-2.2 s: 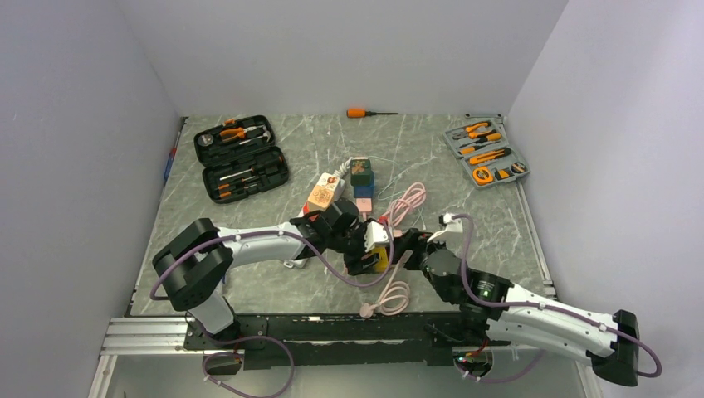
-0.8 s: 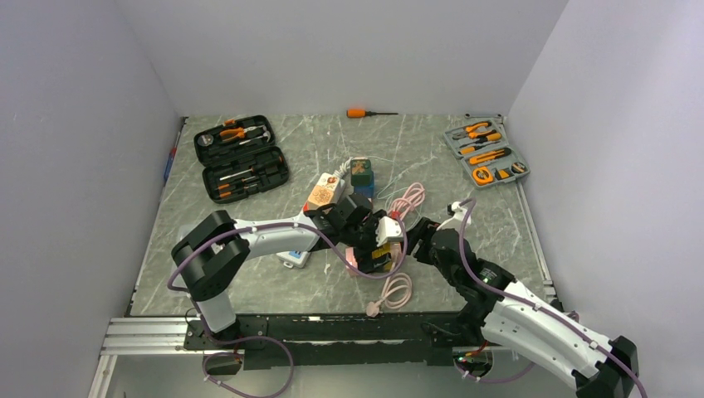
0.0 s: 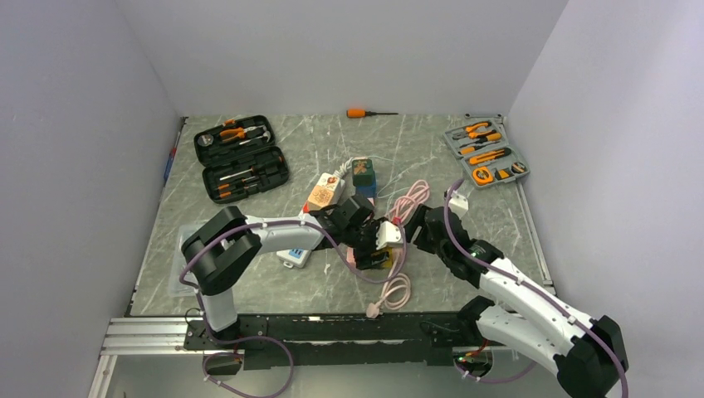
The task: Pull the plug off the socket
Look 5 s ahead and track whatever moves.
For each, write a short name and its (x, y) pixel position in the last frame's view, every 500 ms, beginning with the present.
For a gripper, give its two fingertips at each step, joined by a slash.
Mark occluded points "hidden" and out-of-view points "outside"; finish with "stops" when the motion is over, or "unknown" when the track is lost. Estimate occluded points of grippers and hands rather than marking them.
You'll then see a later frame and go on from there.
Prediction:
yellow cube adapter: (382, 258) (381, 258) hidden hidden hidden hidden hidden hidden hidden (342, 264) (343, 265)
pink cube adapter: (357, 258) (356, 257) (355, 255) (356, 252) (355, 248) (345, 243) (333, 239) (328, 236) hidden (317, 261) (318, 266)
round pink socket with cord: (397, 253) (397, 251) (396, 249) (396, 247) (396, 246) (390, 245) (383, 244) (379, 243) (377, 242) (395, 245) (400, 248)
bundled pink cable with plug: (409, 202) (407, 198) (404, 194) (404, 194) (406, 194) (399, 194) (390, 194) (389, 196) (394, 198) (410, 207) (415, 210)
robot's left gripper: (382, 247)/(382, 268) (377, 243)/(376, 265) (374, 240)/(373, 262) (377, 234)/(376, 256) (378, 233)/(376, 256) (371, 229)/(368, 251) (361, 232)/(355, 254) (359, 235)/(351, 256) (354, 216)/(351, 239) (343, 244)/(341, 266) (345, 253)/(345, 274)
robot's right gripper: (403, 228)/(425, 236) (391, 226)/(412, 232) (386, 232)/(401, 237) (388, 232)/(397, 235) (391, 232)/(399, 235) (386, 230)/(394, 233) (375, 231)/(383, 234) (373, 234)/(382, 237) (382, 233)/(391, 236) (402, 233)/(411, 236) (405, 237)/(413, 241)

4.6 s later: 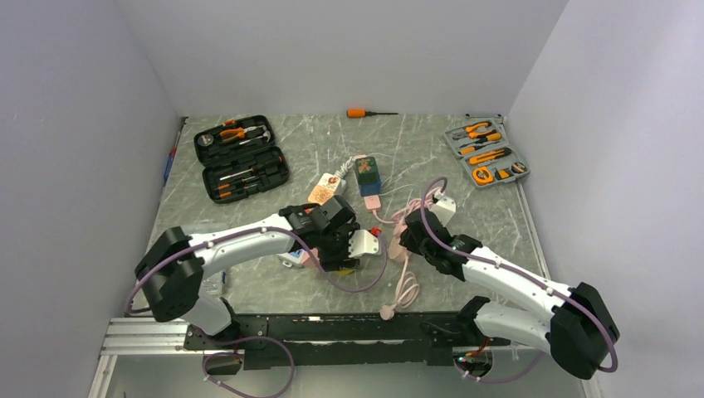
pink cube adapter: (317, 261) (319, 267) (320, 273) stops
round pink socket with cord: (399, 246) (400, 248) (401, 250) (400, 252) (398, 252) (395, 247) (391, 244) (389, 245) (386, 247) stops
bundled pink cable with plug: (414, 209) (416, 210) (418, 212) (416, 213) (411, 212) (402, 202) (395, 194) (395, 195) (394, 196) (390, 196) (385, 194)
robot's left gripper: (342, 248)/(341, 270) (347, 253)/(346, 276) (359, 237)/(358, 269) (374, 216)/(362, 246) (391, 211)/(378, 229) (392, 225)/(379, 235) (392, 220)/(382, 227) (387, 223)/(385, 223) (386, 222)/(384, 223) (380, 223)/(378, 224) (379, 219)/(378, 220)
robot's right gripper: (404, 235)/(413, 238) (405, 238)/(413, 241) (406, 240)/(413, 243) (403, 243)/(410, 245) (401, 242)/(408, 244) (396, 229)/(402, 231) (392, 233)/(398, 233) (391, 237)/(397, 238) (384, 240)/(396, 240) (377, 243)/(389, 243) (376, 247)/(384, 247)

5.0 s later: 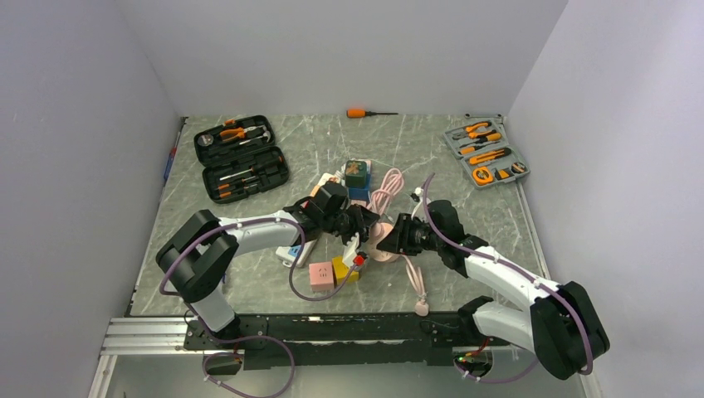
round pink socket with cord: (383, 243) (388, 237) (407, 234) (405, 233) (395, 236) (386, 240) (384, 239) (385, 238) (398, 232) (425, 229) (445, 212)
bundled pink cable with plug: (385, 194) (387, 190) (412, 203) (410, 191) (396, 189) (385, 188) (379, 186) (372, 184) (364, 190) (367, 196) (388, 202)
robot's left gripper: (379, 219)/(378, 220) (379, 216)/(377, 217) (370, 202)/(370, 202) (377, 209)/(366, 223) (386, 220)/(370, 234) (385, 211)/(371, 222) (377, 216)/(376, 217) (376, 216)/(375, 217) (367, 219)/(366, 220) (366, 225)/(365, 226) (382, 218)/(375, 224)
robot's right gripper: (377, 246)/(384, 247) (380, 242)/(386, 243) (403, 236)/(411, 239) (399, 233)/(406, 235) (381, 236)/(387, 236) (381, 245)/(388, 244) (378, 244)/(385, 242) (378, 243)/(385, 242) (389, 234)/(398, 234) (409, 228)/(418, 229) (446, 217)/(455, 221)

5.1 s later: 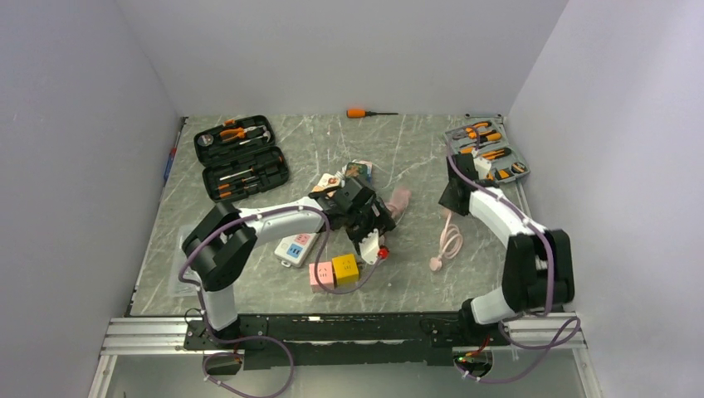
yellow cube adapter: (345, 268) (345, 268) (345, 268) (345, 268) (345, 268) (345, 269) (346, 271) (344, 276) (338, 281) stops
round pink socket with cord: (450, 204) (450, 170) (444, 169) stops
robot's left gripper: (391, 215)/(372, 232) (393, 199)/(375, 225) (321, 184)/(325, 216) (296, 223)/(302, 255) (290, 230)/(295, 262) (280, 232)/(287, 263) (278, 232)/(285, 264) (278, 231)/(285, 263) (277, 230)/(286, 262) (274, 227)/(284, 260) (278, 232)/(280, 269)
robot's right gripper: (448, 204)/(456, 209) (448, 172)/(456, 176) (436, 173)/(457, 184) (416, 162)/(447, 170) (355, 249)/(377, 226) (343, 282)/(351, 250) (338, 285)/(343, 253) (338, 298)/(342, 267) (336, 294)/(341, 273) (331, 291)/(337, 271) (335, 288)/(343, 268)

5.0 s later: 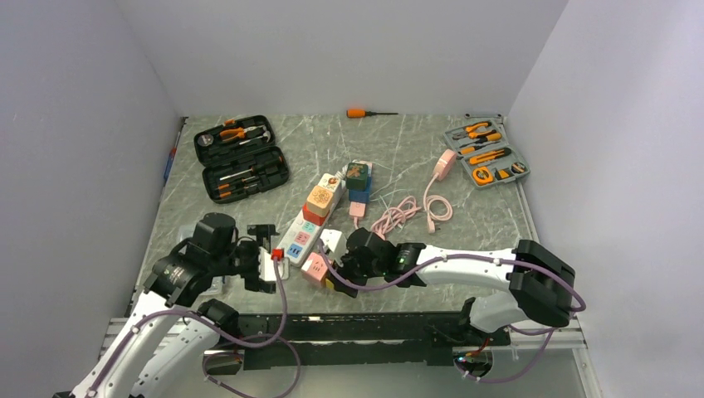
yellow cube adapter: (336, 278) (333, 267) (324, 263) (318, 262) (327, 264) (353, 271) (390, 266) (428, 260) (461, 255) stops
pink cube adapter: (316, 268) (312, 258) (304, 253) (298, 253) (294, 248) (286, 234) (287, 239) (288, 244) (288, 250) hidden hidden
robot's left gripper: (280, 235)/(280, 272) (292, 238)/(287, 270) (299, 242)/(291, 264) (303, 238)/(300, 251) (307, 242)/(301, 253) (293, 224)/(286, 238) (293, 236)/(287, 252) (294, 237)/(291, 259) (293, 246)/(290, 269) (312, 256)/(308, 278) (374, 247)/(365, 267)
robot's right gripper: (335, 288)/(342, 268) (331, 279)/(339, 260) (323, 275)/(331, 255) (311, 273)/(318, 253) (317, 271)/(325, 252) (350, 277)/(361, 260) (419, 228)/(440, 232) (458, 238)/(475, 252) (459, 243)/(475, 257) (453, 227)/(478, 249) (455, 210)/(480, 233)

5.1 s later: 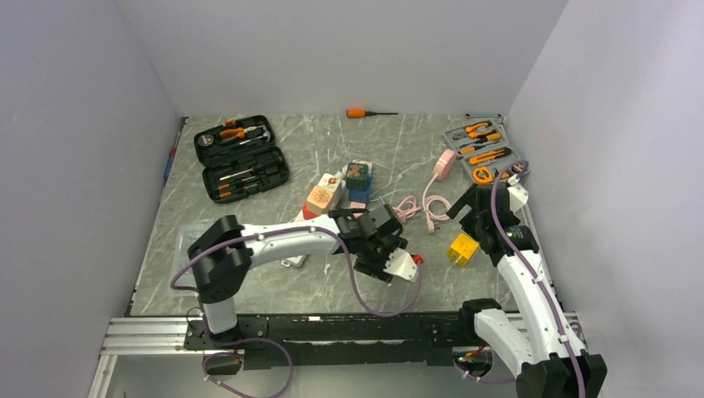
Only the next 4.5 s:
pink cube adapter: hidden hidden (385, 274) hidden hidden hidden (419, 268) hidden hidden (455, 266)
robot's left gripper: (384, 252)/(375, 272) (396, 262)/(383, 290) (360, 187)/(358, 222) (278, 191)/(288, 223) (272, 203)/(283, 235) (271, 206)/(284, 237) stops
robot's right gripper: (455, 211)/(481, 233) (455, 210)/(481, 232) (434, 213)/(462, 230) (352, 255)/(385, 246) (367, 271)/(398, 262) (407, 255)/(433, 258) (417, 244)/(447, 252) (396, 258)/(399, 258) (418, 270)/(421, 271) (429, 240)/(441, 247)

